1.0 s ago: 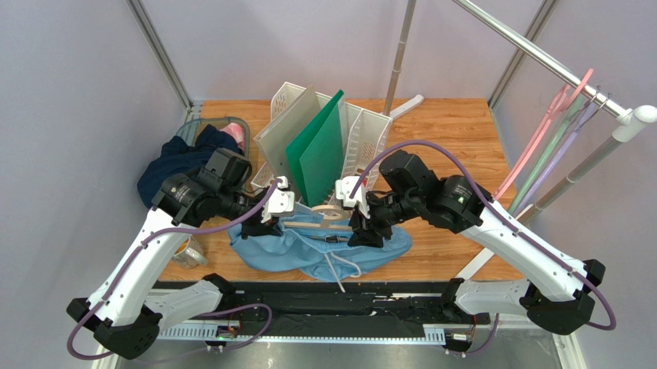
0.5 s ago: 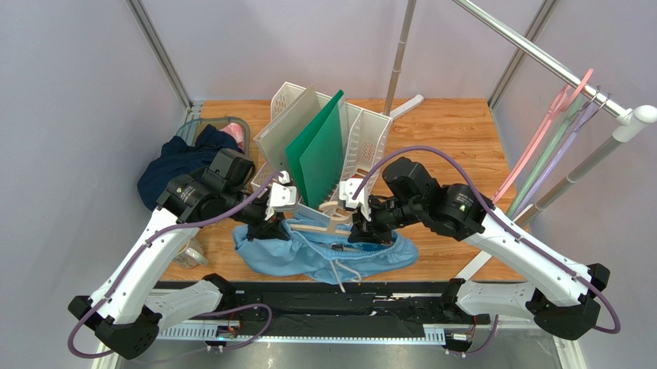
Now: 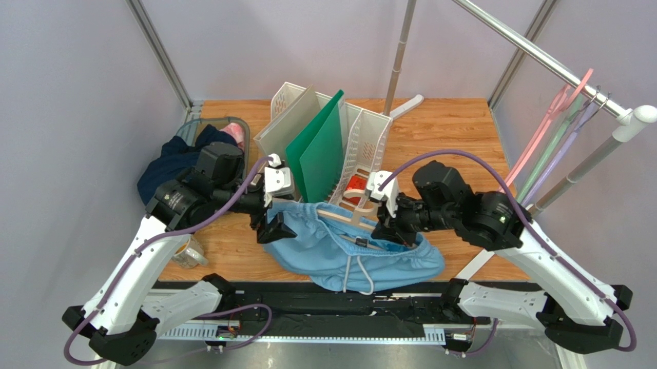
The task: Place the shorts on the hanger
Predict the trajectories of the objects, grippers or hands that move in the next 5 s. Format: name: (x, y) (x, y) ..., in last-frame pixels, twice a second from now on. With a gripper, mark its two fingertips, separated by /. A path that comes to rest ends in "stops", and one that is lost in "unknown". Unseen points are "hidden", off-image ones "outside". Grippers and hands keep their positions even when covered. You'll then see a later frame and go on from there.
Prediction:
light blue shorts: (351, 248) (385, 225) (425, 199) (436, 179) (432, 164) (431, 127) (428, 111) (423, 102) (422, 99) (419, 99) (417, 95)
beige wooden hanger: (354, 218) (418, 202) (466, 186) (473, 148) (471, 109) (461, 66) (452, 48) (443, 37) (440, 31) (434, 29) (429, 27)
purple plastic hanger: (556, 160) (556, 160) (556, 160) (555, 164) (556, 166) (557, 167) (558, 168) (560, 170) stops
robot's left gripper: (294, 200)/(297, 234) (293, 174)/(303, 207) (300, 171)/(309, 203) (303, 172)/(311, 204) (304, 174)/(312, 205) (306, 180)/(313, 210) (310, 180)/(316, 211) (305, 192)/(309, 223) (299, 197)/(301, 229) stops
robot's right gripper: (374, 233)/(374, 233) (428, 211)/(428, 211) (469, 194)/(469, 194) (473, 164)/(473, 164) (464, 131)/(464, 131) (455, 98)/(455, 98) (447, 61)/(447, 61) (441, 45)/(441, 45) (443, 36)/(443, 36) (432, 33)/(432, 33) (424, 28)/(425, 28)

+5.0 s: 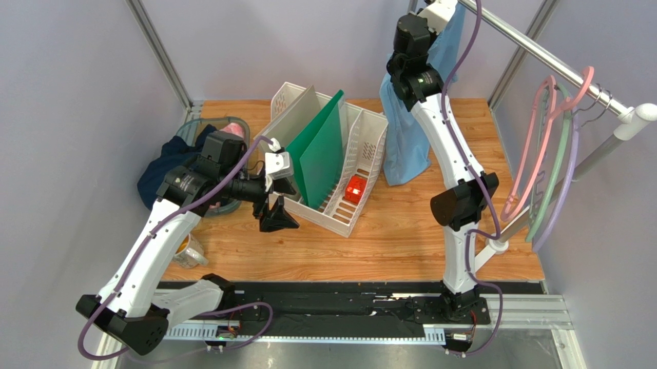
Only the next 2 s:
robot's left gripper: (296, 194)/(299, 225) (294, 193)/(298, 223) (289, 182)/(297, 209) (274, 141)/(289, 164) (243, 171)/(266, 194)
robot's right gripper: (424, 28)/(425, 28) (409, 25)/(430, 38) (421, 33)/(454, 53) (400, 92)/(436, 95) (405, 190)/(432, 165)

